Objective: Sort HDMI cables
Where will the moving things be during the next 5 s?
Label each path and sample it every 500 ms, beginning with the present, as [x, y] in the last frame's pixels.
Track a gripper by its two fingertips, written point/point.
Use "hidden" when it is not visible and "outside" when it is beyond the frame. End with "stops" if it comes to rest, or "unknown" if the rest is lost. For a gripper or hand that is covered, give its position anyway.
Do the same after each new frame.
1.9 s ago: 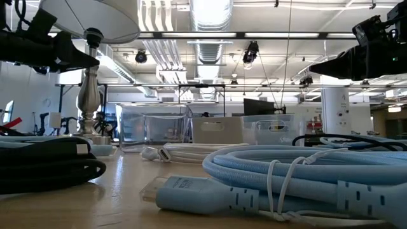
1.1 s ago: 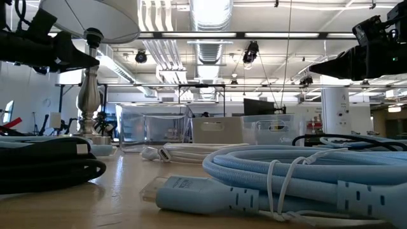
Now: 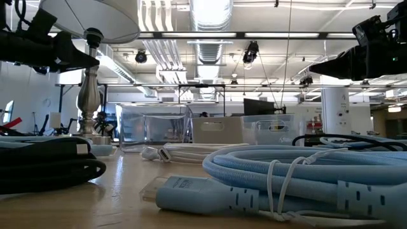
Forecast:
white coiled cable: [196, 153] [196, 153] [196, 153] [196, 153] [196, 153] [196, 153] [196, 153] [196, 153] [193, 154] [195, 153] [210, 138]
frosted plastic bin: [273, 132] [273, 132] [273, 132] [273, 132] [273, 132] [273, 132] [273, 132] [285, 128] [288, 131] stops
robot's left gripper: [91, 66]/[96, 66] [94, 65]/[98, 62] [100, 59]/[101, 53] [108, 45]/[108, 36] [129, 42]/[129, 35] [137, 57]/[138, 52] [139, 62]/[140, 57] [139, 63]/[140, 57] [139, 63]/[140, 57] [139, 63]/[140, 57] [138, 66]/[138, 61]
robot's right gripper: [311, 70]/[310, 70] [310, 68]/[310, 71] [310, 50]/[310, 53] [312, 24]/[309, 32] [296, 6]/[290, 17] [264, 51]/[259, 61] [221, 104]/[220, 110] [218, 134]/[218, 136] [218, 125]/[219, 127] [213, 153]/[213, 153] [220, 131]/[220, 131]

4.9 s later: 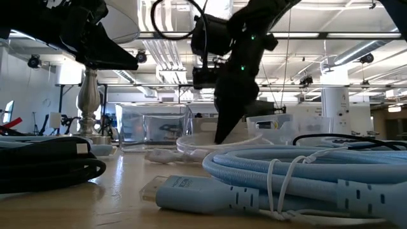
white coiled cable: [208, 148] [218, 99] [255, 82] [282, 103] [287, 120] [287, 127] [286, 132] stops
robot's left gripper: [138, 66]/[138, 62] [138, 66]/[139, 61] [138, 66]/[139, 61] [138, 66]/[139, 61] [138, 66]/[139, 61] [138, 66]/[139, 61] [138, 66]/[139, 61] [138, 64]/[140, 60] [139, 61]/[142, 56] [141, 56]/[144, 50] [141, 55]/[144, 50]
robot's right gripper: [218, 140]/[218, 140] [221, 88]/[221, 88] [262, 66]/[262, 65] [292, 86]/[292, 86] [292, 107]/[293, 106] [285, 101]/[287, 97] [286, 76]/[285, 80] [386, 83]/[379, 94] outside outside outside

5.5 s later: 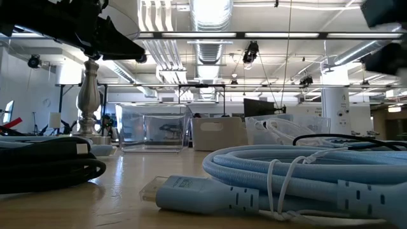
white coiled cable: hidden [334, 52] [291, 78] [285, 103] [283, 116] [282, 124] stops
robot's right gripper: outside [312, 43]/[309, 42] [286, 72]/[286, 69] [286, 88]/[287, 86] [287, 110]/[288, 106] [284, 108]/[286, 102] [278, 101]/[280, 97] [314, 113]/[316, 112] [350, 137]/[356, 135] [356, 140]/[362, 139] [344, 152]/[352, 151]

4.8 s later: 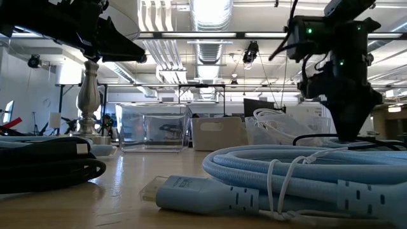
light blue coiled cable: [364, 144] [366, 144] [375, 131] [348, 90] [261, 48] [244, 76] [230, 107] [225, 126] [219, 132] stops
robot's left gripper: [141, 57]/[145, 52] [141, 58]/[144, 53] [141, 58]/[144, 54] [141, 59]/[144, 54] [141, 59]/[144, 55] [140, 60]/[144, 56] [140, 60]/[144, 56] [140, 60]/[144, 56] [140, 60]/[144, 56] [133, 73]/[132, 70] [78, 115]/[76, 114]
robot's right gripper: [343, 140]/[350, 140] [348, 159]/[353, 158] [376, 147]/[378, 146] [338, 90]/[340, 91] [247, 50]/[248, 51] [221, 73]/[223, 73] [214, 107]/[216, 106] [213, 121]/[217, 120] [206, 119]/[211, 118] [203, 107]/[207, 107] [192, 93]/[196, 93]

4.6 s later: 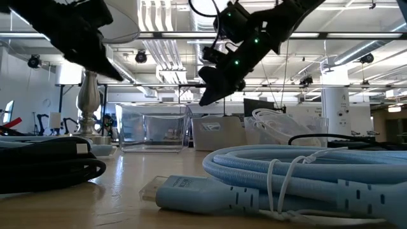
light blue coiled cable: [48, 146] [49, 146] [50, 146] [51, 146] [84, 120] [118, 90] [145, 104] [162, 103] [162, 102] [164, 100] [169, 96]
robot's left gripper: [121, 80]/[120, 78] [75, 122]/[72, 123] [64, 148]/[62, 153] [64, 162]/[63, 165] [99, 133]/[99, 133] [135, 91]/[135, 91] [168, 82]/[168, 83] [170, 81]/[170, 82] [172, 75]/[172, 75] [175, 69]/[176, 70] [180, 62]/[181, 62]
robot's right gripper: [201, 104]/[205, 104] [191, 93]/[195, 93] [187, 91]/[191, 92] [187, 91]/[190, 92] [185, 90]/[188, 91] [182, 87]/[185, 90] [179, 67]/[181, 74] [185, 65]/[187, 71] [188, 71]/[190, 77] [189, 74]/[191, 80] [190, 77]/[191, 79]

